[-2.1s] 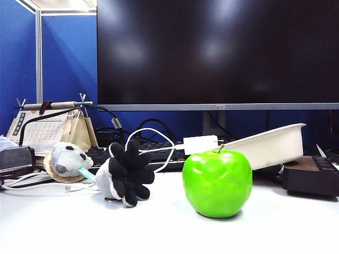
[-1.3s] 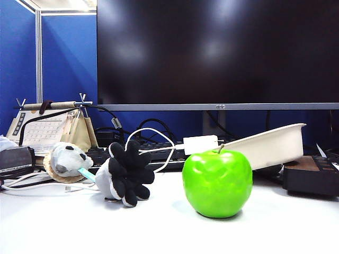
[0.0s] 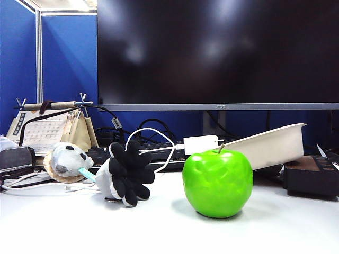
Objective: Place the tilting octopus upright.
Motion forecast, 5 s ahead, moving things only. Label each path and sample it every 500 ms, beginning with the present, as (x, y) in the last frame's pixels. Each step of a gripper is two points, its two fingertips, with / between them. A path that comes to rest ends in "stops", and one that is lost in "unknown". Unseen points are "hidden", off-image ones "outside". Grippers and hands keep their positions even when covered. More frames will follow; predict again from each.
robot's left gripper: outside (117, 41)/(121, 37) (112, 97)/(117, 96) (115, 94)/(120, 93) (121, 103)/(126, 101) (121, 116)/(126, 115) (115, 128)/(126, 127) (115, 132)/(137, 130) (113, 144)/(142, 143) (106, 145)/(135, 147) (110, 149)/(141, 146)
robot's right gripper: outside outside (258, 71)/(258, 71) (247, 106)/(247, 106) (232, 99)/(232, 99) (201, 77)/(201, 77) (194, 69)/(194, 69) (194, 69)/(194, 69) (194, 69)/(194, 69) (197, 72)/(197, 72) (197, 72)/(197, 72)

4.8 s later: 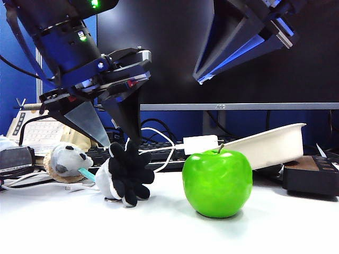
black and white octopus plush: (125, 174) (124, 176) (126, 175) (124, 172) (105, 165) (115, 140) (127, 147) (124, 162) (141, 167) (126, 156) (122, 147)
white charging cable: (103, 169) (103, 169) (103, 169) (103, 169) (103, 169) (103, 169) (103, 169) (103, 169) (110, 172) stops
robot's left gripper: (111, 149)/(141, 146) (109, 167)/(141, 164) (117, 169)/(136, 168) (118, 167)/(120, 167) (91, 155)/(92, 156) (109, 127)/(109, 128) (122, 136)/(122, 137) (118, 155)/(118, 156) (138, 162)/(138, 163) (114, 144)/(114, 146) (121, 132)/(121, 133)
robot's right gripper: (197, 72)/(197, 72) (197, 72)/(197, 72) (201, 78)/(201, 78) (201, 78)/(201, 78) (199, 75)/(199, 75) (197, 73)/(197, 73) (198, 73)/(198, 73) (198, 73)/(198, 73) (199, 73)/(199, 73) (197, 70)/(197, 70) (205, 73)/(205, 73)

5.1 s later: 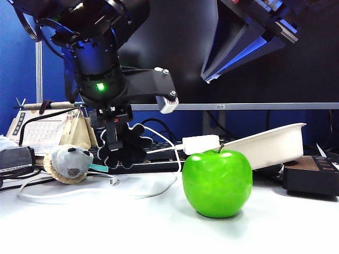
black and white octopus plush: (125, 146) (132, 142) (137, 141) (138, 151) (138, 151) (139, 150) (141, 148) (142, 151) (147, 161) (147, 162) (143, 161)
robot's left gripper: (124, 133)/(124, 134) (133, 128)/(133, 129) (141, 125)/(141, 126) (140, 138)/(139, 139) (140, 138)/(139, 139) (140, 138)/(140, 139) (144, 133)/(144, 135) (147, 141)/(147, 142) (146, 155)/(146, 156) (148, 157)/(147, 163) (140, 162)/(139, 172)
robot's right gripper: (205, 73)/(205, 73) (197, 62)/(197, 62) (195, 59)/(195, 59) (203, 62)/(203, 62) (229, 45)/(229, 45) (230, 77)/(230, 77) (228, 92)/(228, 92) (227, 90)/(227, 90) (225, 86)/(225, 86) stops

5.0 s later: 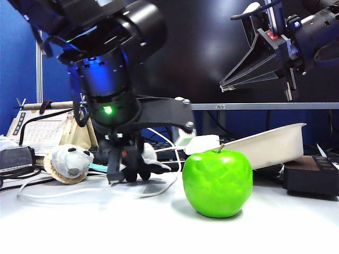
black and white octopus plush: (143, 161) (142, 161) (145, 169) stops
robot's left gripper: (140, 162)/(139, 172) (140, 154)/(138, 167) (142, 148)/(141, 162) (128, 134)/(127, 146) (117, 49)/(117, 50) outside outside outside outside outside outside
robot's right gripper: (224, 85)/(224, 85) (225, 85)/(225, 85) (225, 86)/(225, 86) (225, 85)/(225, 85) (225, 85)/(225, 85) (227, 88)/(227, 88) (226, 25)/(226, 25) (236, 27)/(236, 27) (236, 30)/(236, 30) stops

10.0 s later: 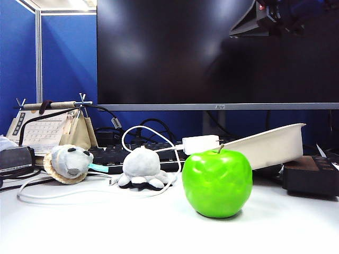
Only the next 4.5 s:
robot's right gripper: (235, 32)/(235, 32) (238, 27)/(238, 27) outside outside outside outside outside outside outside outside

